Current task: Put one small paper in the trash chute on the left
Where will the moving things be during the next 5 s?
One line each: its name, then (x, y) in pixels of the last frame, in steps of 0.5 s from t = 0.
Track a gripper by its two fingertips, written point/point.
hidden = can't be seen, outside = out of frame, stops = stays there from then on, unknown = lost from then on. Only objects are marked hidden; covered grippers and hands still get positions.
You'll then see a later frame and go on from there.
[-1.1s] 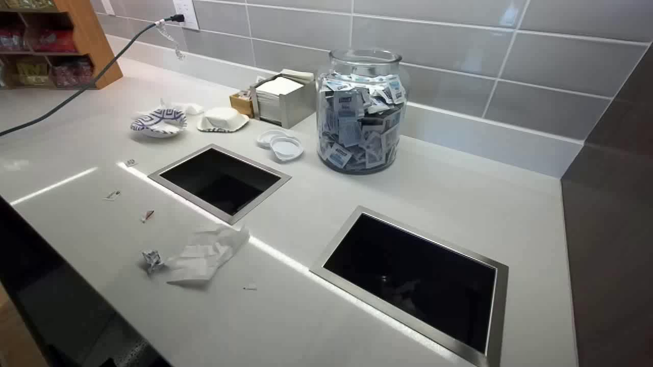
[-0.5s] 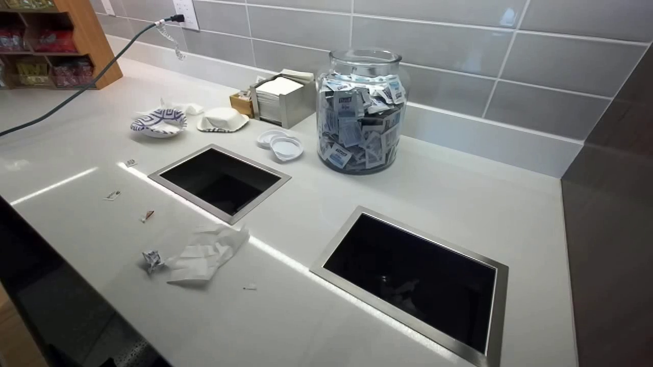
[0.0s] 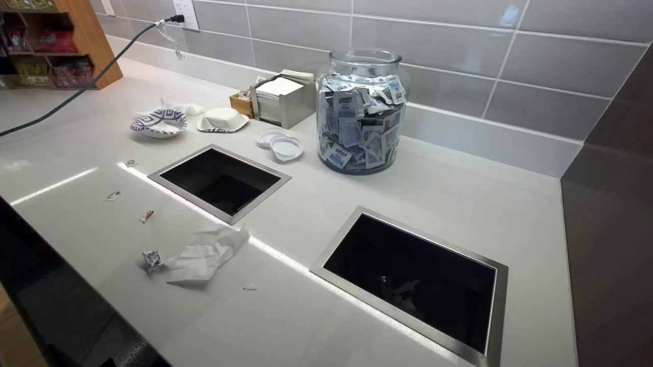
small orange and white paper scrap: (148, 215) (148, 215) (148, 215) (148, 215) (148, 215) hidden hidden hidden hidden (166, 220) (166, 220)
gripper: (7, 73)/(3, 47) (65, 134)/(78, 107) (98, 175)/(118, 149) (118, 203)/(137, 176) (119, 230)/(140, 201) (136, 228)/(147, 205) (145, 222)/(149, 212) (150, 218)/(152, 211) (151, 220)/(158, 196) (152, 227)/(161, 196) (163, 229)/(169, 204)

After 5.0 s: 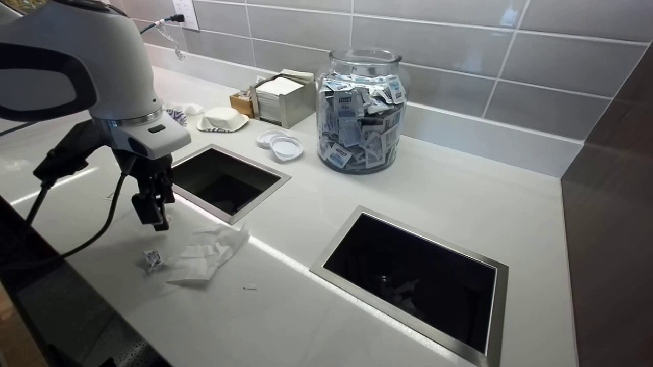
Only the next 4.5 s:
gripper: (163, 229)/(169, 204) (164, 230)/(168, 214) (167, 221)/(168, 219) (172, 213)/(172, 212) (196, 165)/(195, 162) (198, 145)/(196, 139) (198, 145)/(192, 132) (188, 139)/(181, 120) (155, 134)/(155, 113) unknown

